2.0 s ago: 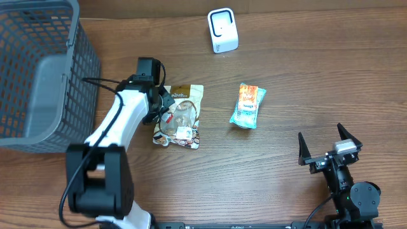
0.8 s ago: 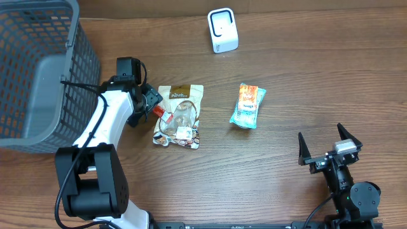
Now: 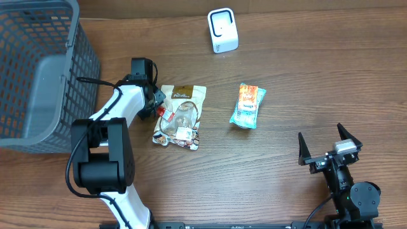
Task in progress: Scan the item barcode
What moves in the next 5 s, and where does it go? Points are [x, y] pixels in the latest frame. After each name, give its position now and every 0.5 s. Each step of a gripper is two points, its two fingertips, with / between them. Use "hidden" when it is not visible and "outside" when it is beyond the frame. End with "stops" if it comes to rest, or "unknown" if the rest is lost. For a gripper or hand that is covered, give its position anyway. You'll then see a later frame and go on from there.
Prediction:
red stick packet: [155, 107] [153, 104] [172, 113] [178, 117] [180, 120] [180, 122] [177, 122] stops
robot's left gripper: [151, 108]/[155, 103] [149, 99]/[149, 99] [169, 105]/[169, 105] [178, 117]/[180, 117] [173, 117]/[185, 118] [170, 125]/[184, 125] [169, 129]/[177, 130] [162, 129]/[179, 129] [139, 89]/[169, 85] [105, 91]/[138, 82] [106, 91]/[138, 82]

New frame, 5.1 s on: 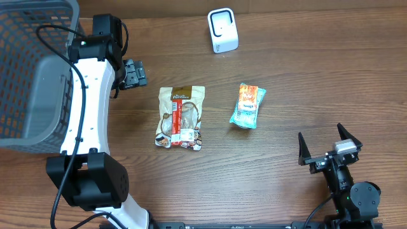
robot's right gripper: [301, 133]/[337, 125] [301, 133]/[337, 125] [301, 133]/[337, 125] [300, 133]/[335, 125] [316, 129]/[352, 122] [337, 89]/[378, 87] [294, 75]/[319, 74] [274, 88]/[284, 90] [259, 91]/[270, 93] [257, 96]/[270, 98] [253, 100]/[265, 103]

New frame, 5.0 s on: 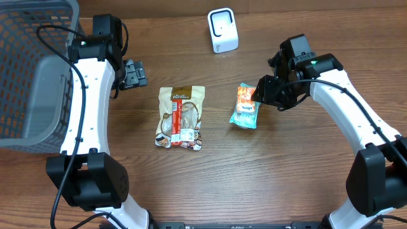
orange tissue pack: [246, 99] [246, 100] [246, 100] [246, 100] [247, 100] [246, 88] [239, 79] [239, 39] [243, 37] [249, 41] [249, 49]
robot's right gripper: [253, 100]/[265, 103] [250, 100]/[261, 103] [245, 105]/[256, 106] [247, 102]/[256, 103] [250, 105]/[251, 105] [249, 92]/[249, 92] [244, 83]/[244, 83] [245, 39]/[245, 39] [252, 32]/[252, 32] [261, 36]/[261, 36] [260, 43]/[260, 43]

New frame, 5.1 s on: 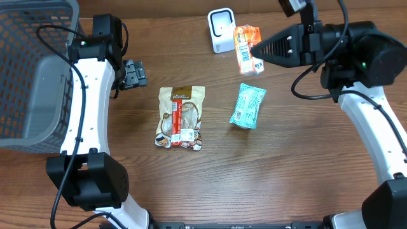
orange tissue pack: [249, 50] [239, 57] [240, 62] [245, 45] [251, 27] [256, 10] [243, 9] [230, 7] [228, 8] [224, 17] [225, 19]
robot's right gripper: [258, 45]/[258, 45] [244, 59]/[244, 59] [245, 64]/[245, 64] [245, 63]/[245, 63] [253, 38]/[254, 38] [267, 14]/[267, 14] [238, 13]/[238, 13] [231, 11]/[231, 11] [230, 13]/[230, 13] [226, 19]/[226, 19] [228, 22]/[228, 22]

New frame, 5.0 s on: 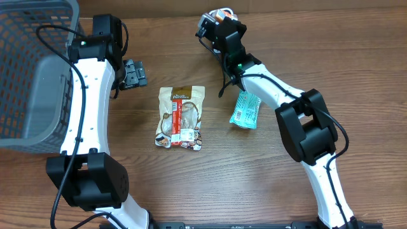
orange tissue pack: [225, 19] [227, 19] [227, 8] [226, 22] [262, 43] [298, 65] [324, 88] [333, 113] stops
robot's right gripper: [228, 22]/[228, 22] [230, 21]/[230, 21] [233, 6]/[233, 6] [222, 18]/[222, 18] [235, 11]/[235, 11] [296, 57]/[296, 57] [334, 92]/[334, 92] [323, 104]/[340, 108] [312, 105]/[329, 109] [273, 104]/[284, 109] [256, 109]/[268, 113]

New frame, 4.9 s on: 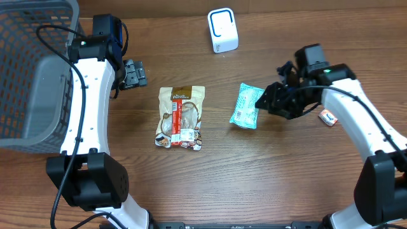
teal packet: [247, 106] [247, 106] [249, 106] [227, 106] [223, 119] [227, 127] stops
robot's right gripper: [256, 108]/[268, 112] [249, 107]/[262, 110] [255, 109]/[256, 109] [235, 101]/[235, 101] [219, 119]/[219, 119] [214, 120]/[224, 119] [218, 118]/[228, 117] [229, 124]/[239, 123] [229, 122]/[240, 121] [225, 122]/[236, 120] [222, 131]/[233, 127]

